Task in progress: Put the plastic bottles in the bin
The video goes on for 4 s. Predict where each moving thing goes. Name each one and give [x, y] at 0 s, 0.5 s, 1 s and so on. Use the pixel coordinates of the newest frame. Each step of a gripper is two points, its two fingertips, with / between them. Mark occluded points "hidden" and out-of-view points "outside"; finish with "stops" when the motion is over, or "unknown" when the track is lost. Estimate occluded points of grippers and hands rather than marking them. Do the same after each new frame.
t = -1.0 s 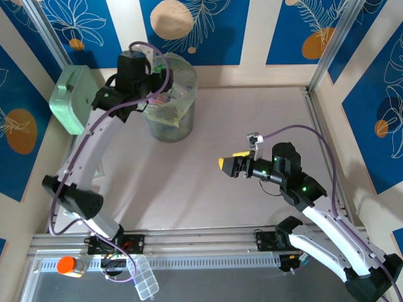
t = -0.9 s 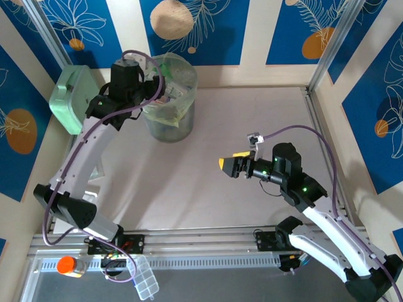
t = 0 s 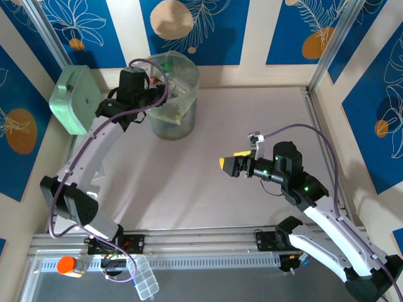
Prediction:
robot's left gripper: [136, 87]/[155, 87] [116, 107]/[144, 110] [115, 138]/[141, 140] [103, 156]/[126, 152] [109, 148]/[131, 146] [115, 142]/[137, 142] stops
robot's right gripper: [223, 155]/[237, 153] [244, 134]/[266, 134] [241, 139]/[265, 133] [258, 139]/[280, 140] [259, 142]/[279, 144] [257, 139]/[277, 140] stops

